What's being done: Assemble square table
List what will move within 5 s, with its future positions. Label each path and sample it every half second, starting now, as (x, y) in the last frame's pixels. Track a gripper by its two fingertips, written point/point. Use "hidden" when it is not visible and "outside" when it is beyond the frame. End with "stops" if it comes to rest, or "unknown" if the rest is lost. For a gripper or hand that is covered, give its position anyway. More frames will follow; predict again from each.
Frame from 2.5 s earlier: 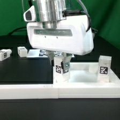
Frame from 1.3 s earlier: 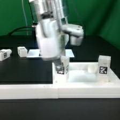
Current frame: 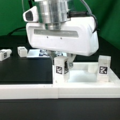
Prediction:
gripper: (58, 66)/(67, 67) (61, 65)/(64, 69) (65, 65)/(62, 69) (66, 64)/(60, 71) (80, 44)/(74, 51) (82, 43)/(77, 50) (83, 47)/(79, 52) (80, 52)/(78, 60) (75, 52)/(75, 61) (78, 51)/(79, 61) (84, 57)/(85, 65)

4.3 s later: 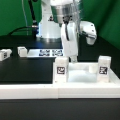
white square tabletop: (82, 77) (82, 77) (82, 77) (82, 77) (82, 77) (80, 76) (77, 74) (74, 72) (69, 70) (60, 69) (56, 67)
white tagged table leg: (62, 70) (62, 70) (62, 70) (62, 70) (62, 70) (61, 69) (59, 68) (58, 66) (61, 66) (65, 65) (70, 61)
white tagged table leg: (104, 69) (104, 69) (104, 69) (104, 69) (104, 69) (102, 68) (100, 66) (97, 65) (93, 61) (86, 56) (75, 53)
gripper: (75, 52)/(75, 61) (83, 56)/(84, 64) (81, 60)/(82, 67) (77, 64)/(79, 70) (77, 65)/(79, 73) (78, 68)/(78, 69) (78, 68)/(78, 69) (73, 65)/(74, 66) (60, 62)/(61, 62) (44, 62)/(45, 63) (35, 64)/(37, 64)

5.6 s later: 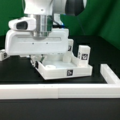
white square tabletop: (61, 66) (57, 64) (58, 66) (58, 67) (69, 72) (75, 73) (82, 76) (82, 77) stops
white tagged table leg: (84, 56) (82, 53) (81, 52) (78, 52) (85, 55) (89, 55) (95, 57) (94, 58) stops
white tagged table leg: (68, 50) (59, 48) hidden hidden (51, 55) (55, 55) (61, 56) (61, 58) stops
gripper: (37, 67)/(39, 67) (39, 67)/(40, 67) (49, 72)/(49, 71) (60, 76)/(60, 76) (68, 81)/(67, 80) (76, 80)/(76, 79) (83, 82)/(83, 81) (83, 85)/(80, 79) (83, 85)/(79, 79) (67, 67)/(67, 64) (49, 54)/(58, 53)

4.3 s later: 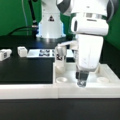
gripper: (80, 84)/(77, 78) (49, 52)/(55, 51) (45, 53)/(58, 53) (19, 39)/(39, 41) (19, 41)/(40, 42) (16, 42)/(35, 40) (20, 44)/(37, 41) (17, 47)/(33, 44) (16, 48)/(32, 45) (18, 49)/(33, 47) (16, 52)/(31, 49)

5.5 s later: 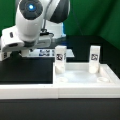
white tagged table leg: (24, 52) (25, 52) (28, 47) (29, 41) (30, 33) (38, 31) (48, 29) (61, 32) (77, 40) (97, 29) (93, 35)
gripper: (19, 52)/(31, 51) (22, 52)/(28, 51) (25, 47)/(32, 46) (25, 42)/(32, 41) (21, 31)/(30, 31) (25, 34)/(34, 34) (50, 24)/(61, 25) (45, 22)/(56, 24) (75, 33)/(85, 33) (94, 22)/(106, 22) (84, 33)/(95, 32)

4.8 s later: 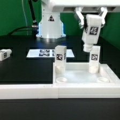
white tagged table leg: (92, 32) (94, 39) (96, 46) (98, 53) (104, 60) (107, 63) (107, 64) (105, 66) (105, 67) stops
gripper: (88, 26)/(99, 26) (88, 38)/(99, 37) (91, 38)/(102, 37) (93, 48)/(103, 47) (99, 56)/(109, 54) (101, 59)/(111, 57) (101, 59)/(111, 57) (99, 63)/(109, 61) (94, 64)/(114, 60) (93, 64)/(115, 60) (95, 61)/(118, 56)

